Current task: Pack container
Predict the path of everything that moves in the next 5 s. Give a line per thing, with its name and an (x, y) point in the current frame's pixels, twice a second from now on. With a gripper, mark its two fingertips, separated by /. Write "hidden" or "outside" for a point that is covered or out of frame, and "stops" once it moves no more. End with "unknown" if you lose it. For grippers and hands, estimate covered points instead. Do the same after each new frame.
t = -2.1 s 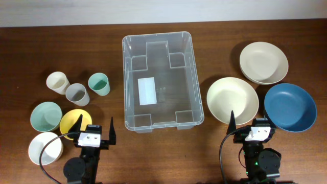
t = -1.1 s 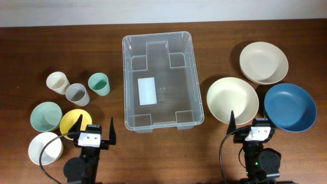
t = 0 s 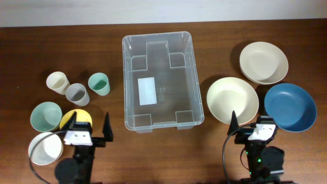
large cream bowl: (232, 101) (232, 101) (232, 101) (232, 101) (232, 101) (230, 100) (229, 92) (209, 74) (171, 66) (161, 69) (162, 73)
robot's left gripper: (76, 112)/(107, 112) (72, 97)/(102, 94) (78, 101)/(106, 98) (78, 99)/(105, 96) (78, 98)/(105, 95) (78, 97)/(105, 94) (78, 97)/(105, 94) (78, 97)/(105, 94) (65, 98)/(96, 94) stops
robot's right gripper: (234, 111)/(263, 112) (233, 96)/(262, 98) (256, 90)/(279, 103) (242, 103)/(260, 115) (240, 100)/(256, 111) (244, 108)/(247, 111) (245, 111)/(245, 111) (242, 69)/(242, 69) (187, 55)/(187, 55) (177, 62)/(181, 61) (198, 33)/(218, 27)

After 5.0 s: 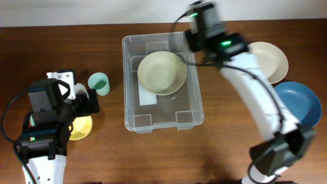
large beige bowl: (264, 63) (264, 63) (265, 63) (267, 63) (248, 32) (194, 37) (165, 62) (163, 71) stops
robot's right gripper: (198, 33)/(218, 27) (232, 59)/(252, 55) (238, 64)/(253, 61) (244, 62)/(244, 62) (226, 43)/(226, 43) (158, 53)/(158, 53) (150, 83)/(154, 76) (197, 44)/(212, 40) (271, 72)/(288, 79) (264, 91)/(279, 97) (269, 95)/(284, 102)

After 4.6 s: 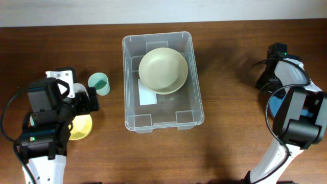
large blue bowl: (295, 105) (297, 106) (284, 74) (193, 62) (160, 68) (164, 70) stops
green cup: (99, 84) (99, 84) (99, 84) (99, 84) (99, 84) (99, 84) (112, 88) (141, 94) (170, 101) (185, 105) (185, 105)
robot's left gripper: (64, 94)/(95, 90) (64, 94)/(95, 90) (64, 94)/(95, 90) (64, 95)/(95, 91) (64, 95)/(95, 91) (89, 75)/(114, 73) (107, 80)/(108, 80) (189, 108)/(189, 108) (189, 107)/(196, 107) (182, 99)/(192, 100) (80, 76)/(93, 70)
robot's right gripper: (265, 90)/(280, 97) (270, 95)/(283, 101) (270, 93)/(270, 93) (144, 85)/(144, 84) (152, 78)/(158, 66) (252, 62)/(268, 68) stops

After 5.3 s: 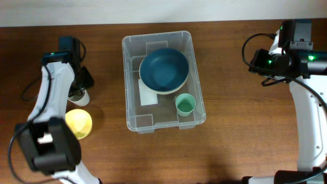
green cup: (185, 105) (185, 105) (185, 105) (185, 105) (184, 105) (183, 106) (179, 107) (176, 108) stops
gray cup: (78, 95) (81, 91) (86, 78) hidden (183, 103) (183, 104) (179, 105) (176, 106) stops
cream cup: hidden (59, 83) (59, 83) (59, 83) (59, 83) (59, 83) (59, 83) (59, 83) (59, 83) (59, 83) (72, 71)
robot's left gripper: (76, 94)/(87, 88) (89, 100)/(89, 100) (107, 72)/(107, 72) (179, 91)/(180, 91) (183, 100)/(200, 105) (128, 77)/(151, 75) (60, 84)/(84, 70) (56, 84)/(82, 70) (41, 79)/(70, 67) (61, 87)/(83, 80) (73, 82)/(73, 82)
robot's right gripper: (251, 64)/(266, 69) (251, 64)/(266, 69) (251, 63)/(266, 68) (252, 64)/(267, 68) (252, 64)/(267, 68) (256, 74)/(256, 74) (208, 99)/(208, 99) (207, 100)/(208, 100) (237, 66)/(254, 67) (239, 70)/(257, 70) (241, 72)/(256, 72)

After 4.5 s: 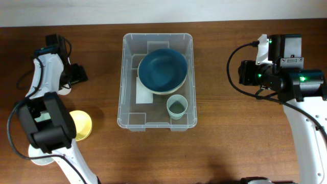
cream cup: (59, 83) (72, 70) (110, 72) (169, 95) (179, 107) (177, 104) stops
small yellow bowl: (76, 126) (76, 126) (76, 126) (76, 126) (76, 126) (76, 126) (76, 126) (76, 126) (78, 115) (102, 105) (138, 99)
robot's left gripper: (62, 88)/(83, 81) (73, 80)/(73, 80) (125, 62)/(125, 62) (183, 100)/(183, 100) (178, 103)/(193, 110) (119, 79)/(139, 79) (64, 102)/(86, 91) (83, 124)/(101, 114) (93, 116)/(93, 116) (114, 72)/(114, 72) (154, 100)/(154, 100)

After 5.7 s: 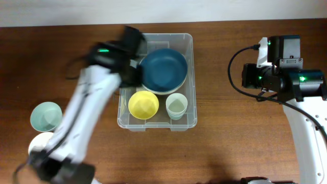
small green bowl: (46, 117) (46, 117) (52, 114) (59, 96) (118, 84) (141, 100) (144, 104) stops
small white bowl: (45, 148) (45, 148) (45, 148) (45, 150) (45, 151) (45, 151) hidden hidden hidden (51, 140) (69, 100)
robot's left gripper: (120, 83)/(138, 82) (41, 95)/(59, 83) (66, 115)/(73, 111) (69, 93)/(69, 93) (138, 76)/(138, 76) (150, 99)/(161, 100) (102, 85)/(122, 81) (35, 132)/(54, 108) (52, 148)/(62, 129) (61, 127)/(61, 127) (116, 75)/(116, 75)

